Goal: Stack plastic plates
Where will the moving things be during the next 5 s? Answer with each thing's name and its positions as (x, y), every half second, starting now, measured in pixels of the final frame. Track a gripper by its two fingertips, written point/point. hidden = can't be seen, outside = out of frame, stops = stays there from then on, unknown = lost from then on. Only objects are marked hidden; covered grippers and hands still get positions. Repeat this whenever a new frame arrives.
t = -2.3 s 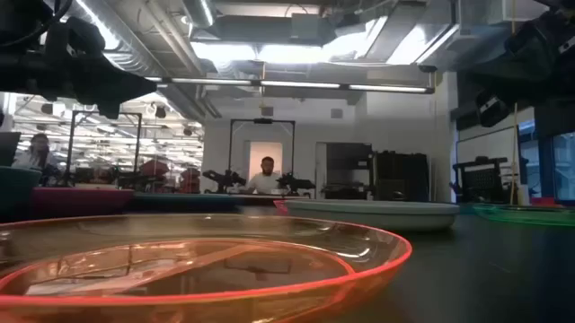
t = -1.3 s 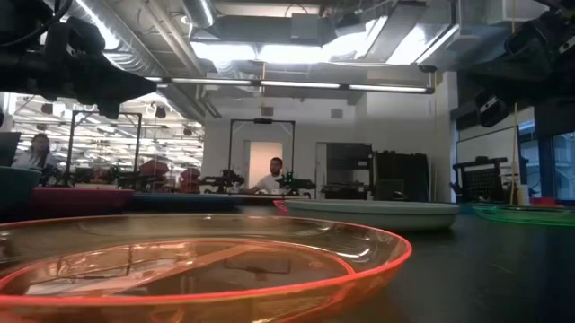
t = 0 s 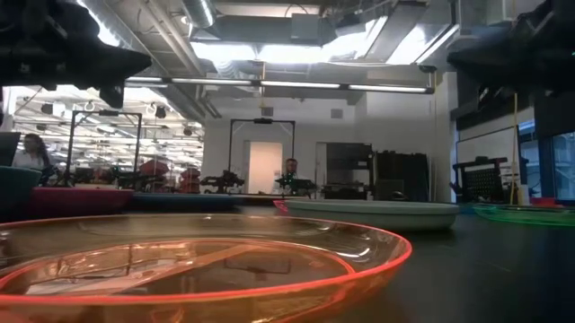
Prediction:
teal plastic plate: (4, 190) (4, 190) (4, 190) (4, 190) (4, 190) (4, 190) (10, 193) (35, 194) (60, 193) (69, 194) (90, 198)
translucent orange plate: (190, 270) (190, 270) (190, 270) (190, 270) (190, 270) (190, 270) (204, 270) (243, 271) (269, 271) (314, 273) (398, 275)
left gripper: (151, 63)/(149, 58) (149, 59)/(148, 55) (149, 57)/(147, 53) (146, 55)/(145, 50) (146, 54)/(144, 50) (144, 53)/(143, 48) (144, 48)/(142, 43) (144, 42)/(142, 37) (144, 39)/(142, 34) (146, 40)/(144, 35) (141, 29)/(139, 24)
right gripper: (447, 57)/(448, 61) (390, 72)/(391, 77) (302, 92)/(303, 98) (179, 86)/(186, 110) (61, 100)/(100, 139) (6, 144)/(68, 179) (28, 179)/(68, 200) (82, 178)/(94, 193) (124, 175)/(131, 189) (141, 179)/(148, 190) (146, 171)/(153, 182)

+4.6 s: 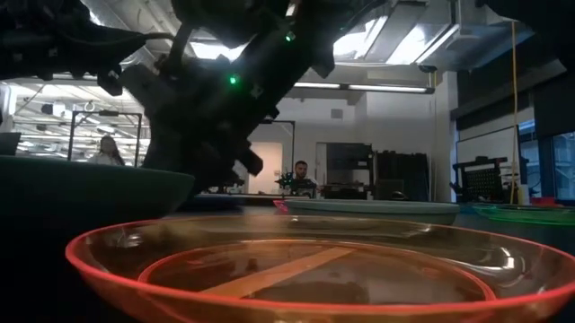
teal plastic plate: (70, 195) (94, 199) (140, 159) (172, 157) (171, 172) (173, 182) (175, 183) (173, 184) stops
translucent orange plate: (328, 274) (415, 275) stops
left gripper: (146, 40)/(145, 36) (139, 26)/(137, 22) (117, 2)/(113, 0) (124, 2)/(120, 0) (125, 2)/(122, 0) (130, 11)/(127, 9) (150, 64)/(147, 60) (178, 124)/(178, 120) (164, 166)/(170, 162) (145, 185)/(153, 183) (188, 147)/(193, 144)
right gripper: (142, 179)/(149, 190) (146, 169)/(155, 179) (207, 124)/(211, 128) (226, 145)/(228, 150) (220, 143)/(229, 149) (218, 126)/(231, 132) (249, 117)/(258, 122) (310, 142)/(315, 146) (344, 158)/(349, 163) (356, 171)/(361, 176) (353, 160)/(358, 166)

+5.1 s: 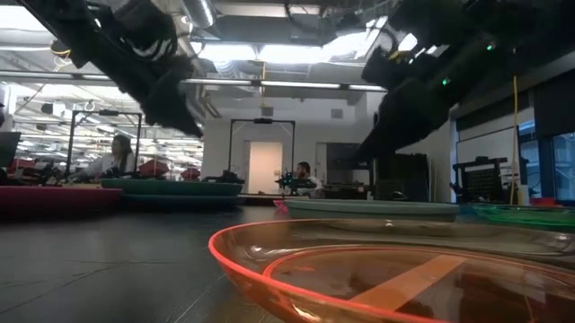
maroon plastic plate: (47, 200) (47, 200) (47, 200) (47, 200) (47, 200) (54, 188) (93, 127) (155, 122) (165, 163) hidden hidden
left gripper: (199, 137)/(203, 134) (216, 118)/(219, 111) (126, 146)/(131, 137) (36, 174)/(43, 162) (0, 189)/(5, 179) (10, 179)/(12, 173) (62, 104)/(65, 98) (139, 116)/(143, 110) (153, 167)/(159, 160) (194, 141)/(204, 136) (271, 152)/(283, 146)
right gripper: (352, 157)/(358, 162) (346, 149)/(351, 154) (345, 145)/(351, 151) (344, 141)/(351, 148) (344, 141)/(351, 148) (344, 143)/(352, 150) (345, 143)/(353, 151) (347, 144)/(355, 151) (348, 144)/(356, 152) (354, 143)/(363, 150) (404, 144)/(424, 152)

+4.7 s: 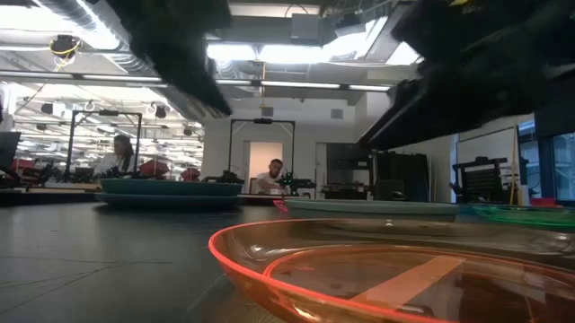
translucent orange plate: (415, 275) (415, 275) (417, 276) (419, 276) (419, 276) (419, 276) (419, 276) (419, 276) (419, 276) (416, 251) (402, 130)
pale green plastic plate: (372, 214) (372, 214) (373, 214) (351, 192) (294, 154) (233, 129) (196, 158) (167, 181) hidden hidden hidden
left gripper: (220, 117)/(232, 112) (305, 176)/(318, 169) (350, 213)/(358, 206) (347, 190)/(351, 184) (299, 143)/(304, 137) (239, 115)/(244, 110) (208, 146)/(214, 141) (192, 160)/(199, 153) (236, 117)/(243, 99) (285, 146)/(297, 121) (320, 242)/(349, 219)
right gripper: (358, 142)/(367, 149) (435, 145)/(463, 153) (484, 156)/(520, 164) (496, 164)/(532, 170) (494, 166)/(526, 172) (489, 167)/(517, 175) (482, 170)/(507, 179) (477, 172)/(498, 182) (475, 170)/(498, 180) (477, 163)/(507, 171) (482, 167)/(515, 174)

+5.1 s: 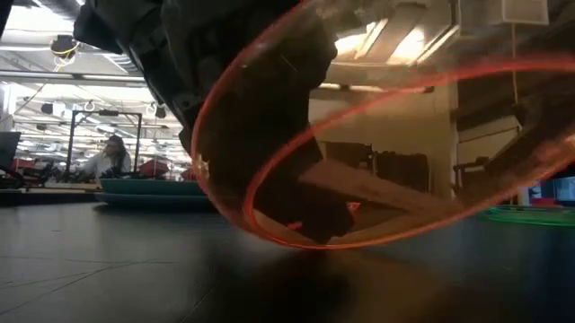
translucent orange plate: (400, 112) (395, 269) (395, 269) (346, 242) (296, 215) (250, 185) (213, 139) (181, 154) hidden hidden hidden
left gripper: (322, 243)/(350, 224) (308, 214)/(330, 197) (296, 235)/(309, 224) (282, 203)/(293, 194) (268, 172)/(278, 165) (247, 141)/(255, 136) (197, 114)/(202, 109) (171, 134)/(184, 111) (207, 126)/(220, 102) (278, 143)/(285, 135) (310, 203)/(317, 200)
right gripper: (483, 168)/(516, 175) (484, 170)/(517, 177) (484, 170)/(517, 177) (484, 170)/(517, 177) (484, 170)/(517, 178) (477, 171)/(507, 181) (446, 180)/(455, 191) (415, 187)/(426, 197) (423, 197)/(438, 208) (447, 201)/(468, 214) (456, 202)/(475, 217)

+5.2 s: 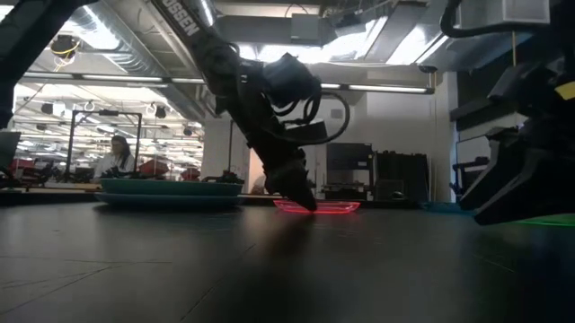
translucent pink plate: (316, 206) (302, 205) (260, 143) (168, 175) stops
left gripper: (312, 212)/(316, 207) (301, 209)/(306, 205) (262, 132)/(266, 127) (175, 172)/(180, 168) (181, 161)/(203, 119) (217, 94)/(222, 84) (228, 56)/(231, 38) (229, 56)/(225, 31) (219, 98)/(214, 73) (221, 122)/(219, 100) (229, 124)/(227, 104)
right gripper: (459, 205)/(476, 222) (456, 202)/(472, 217) (456, 202)/(472, 217) (452, 196)/(467, 212) (441, 190)/(452, 205) (433, 171)/(444, 182) (450, 143)/(462, 159) (512, 100)/(534, 144) outside outside outside

